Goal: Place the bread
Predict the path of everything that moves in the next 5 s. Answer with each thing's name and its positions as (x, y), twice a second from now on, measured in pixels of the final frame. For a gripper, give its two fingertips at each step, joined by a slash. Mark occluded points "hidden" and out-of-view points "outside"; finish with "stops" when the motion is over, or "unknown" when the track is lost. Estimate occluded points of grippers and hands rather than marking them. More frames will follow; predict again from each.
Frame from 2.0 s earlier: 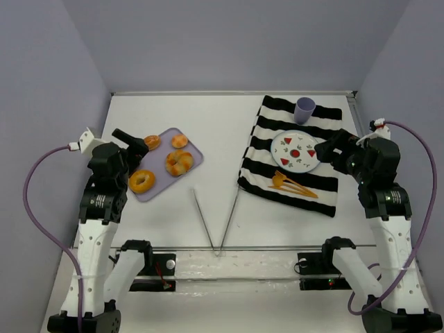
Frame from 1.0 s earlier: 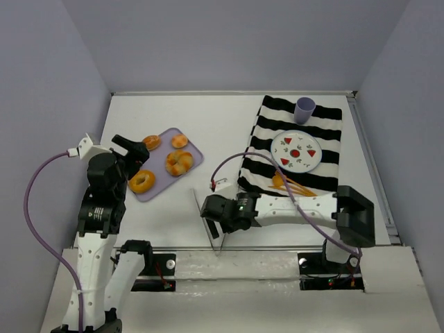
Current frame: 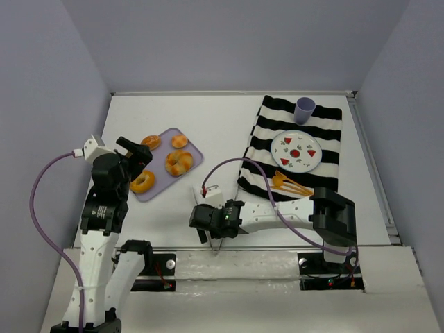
metal tongs: (216, 219) (215, 218) (218, 212) (220, 201) (222, 185) (208, 182) (205, 174) (203, 167) (197, 168) (193, 167) (190, 170)
large knotted bread roll: (179, 162) (179, 162) (179, 162) (179, 162) (179, 162) (179, 162) (179, 162) (177, 163) (171, 163) stops
robot's right gripper: (206, 234)/(228, 225) (206, 237)/(229, 229) (206, 224)/(229, 221) (217, 215)/(222, 214) (223, 205)/(228, 204) (215, 195)/(222, 192) (207, 194)/(217, 189) (206, 178)/(218, 175) (198, 178)/(210, 175) (194, 175)/(206, 173) (192, 180)/(202, 179)

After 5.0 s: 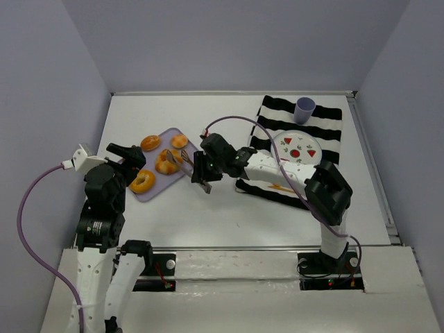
metal tongs: (190, 170) (188, 169) (212, 150) (260, 141) (314, 146) (306, 156) (306, 130) (218, 137) (196, 140) (192, 145) (193, 145)
large knotted bread roll: (169, 162) (165, 164) (182, 143) (236, 127) (305, 129) (301, 150) (300, 151) hidden (300, 151) stops
robot's right gripper: (192, 181)/(201, 180) (189, 182)/(195, 181) (227, 148)/(232, 148) (262, 150)/(268, 151) (310, 152)/(316, 156) (304, 163)/(316, 170) (303, 142)/(312, 146) (224, 148)/(231, 145) (198, 149)/(206, 145) (195, 155)/(204, 150) (198, 154)/(204, 151)

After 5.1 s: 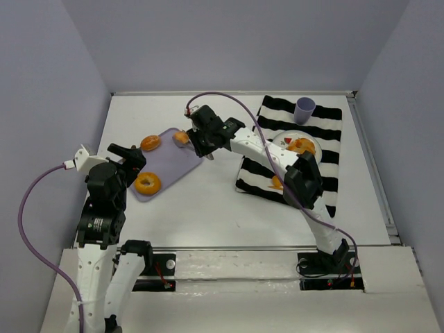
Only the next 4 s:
metal tongs: (194, 145) (208, 143) (280, 145) (291, 162) (284, 156) (282, 133) (236, 157) (220, 183) (214, 202)
small round bun: (181, 138) (196, 132) (276, 124) (289, 145) (279, 147) stops
robot's right gripper: (197, 154)/(203, 150) (200, 150)/(206, 146) (277, 154)/(285, 154) (290, 170)/(297, 171) (282, 167)/(295, 169) (280, 144)/(290, 145) (234, 160)/(241, 159) (215, 202)/(230, 198) (212, 192)/(235, 188)

